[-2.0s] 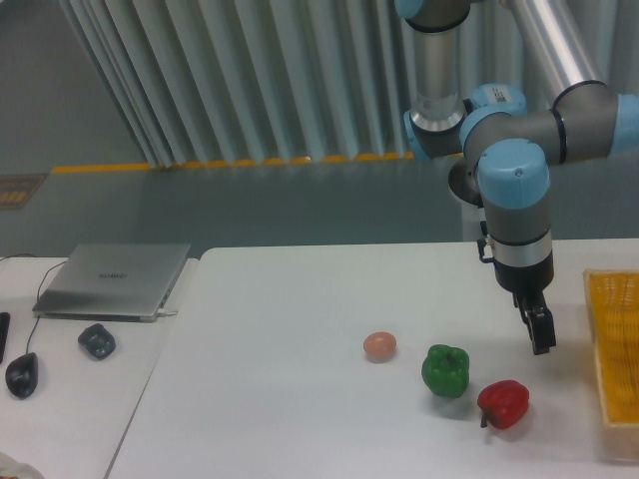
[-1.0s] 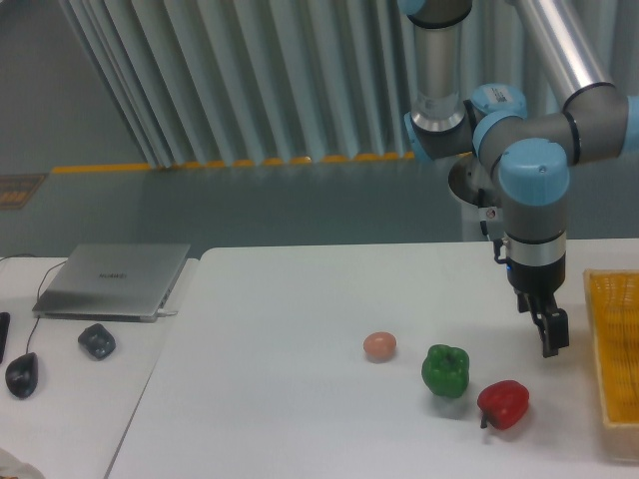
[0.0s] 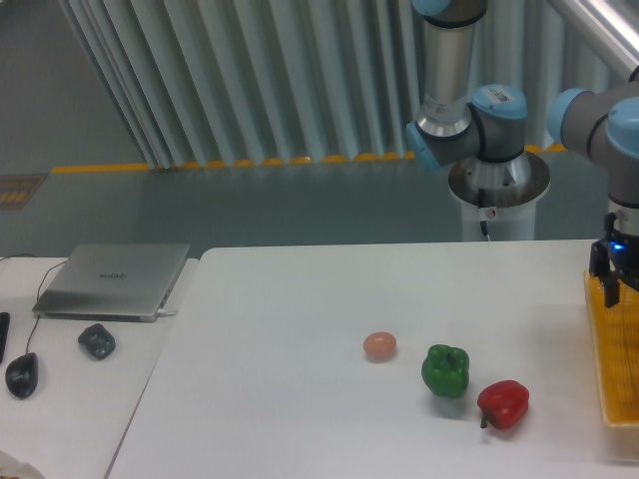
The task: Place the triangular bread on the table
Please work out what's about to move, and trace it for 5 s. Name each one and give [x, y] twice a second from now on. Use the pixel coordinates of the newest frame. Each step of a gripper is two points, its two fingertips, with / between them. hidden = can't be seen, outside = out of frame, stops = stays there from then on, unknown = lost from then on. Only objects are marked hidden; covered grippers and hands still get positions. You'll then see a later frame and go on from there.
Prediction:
gripper: outside/[618, 303] outside outside outside outside outside outside outside outside outside outside

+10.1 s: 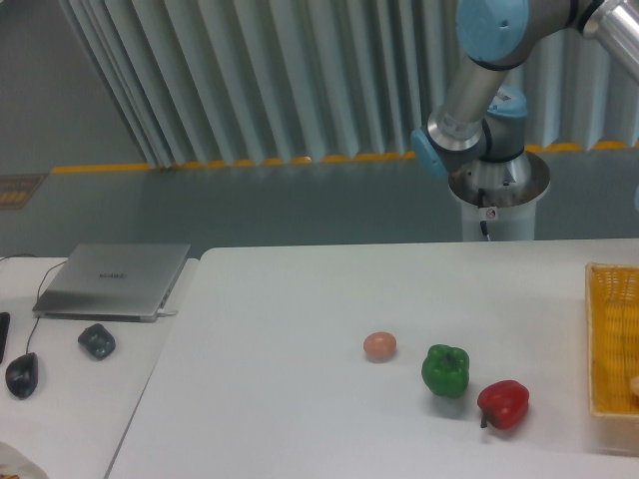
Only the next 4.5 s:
triangular bread: [635, 386] [637, 385] [631, 380] [632, 370] [598, 340] [521, 314] [480, 306] [492, 324] [537, 364] [516, 355]
gripper: outside outside outside outside outside [533, 309]/[533, 309] [505, 303]/[504, 302] [510, 318]/[508, 317] [543, 342]/[500, 306] [545, 346]/[503, 312]

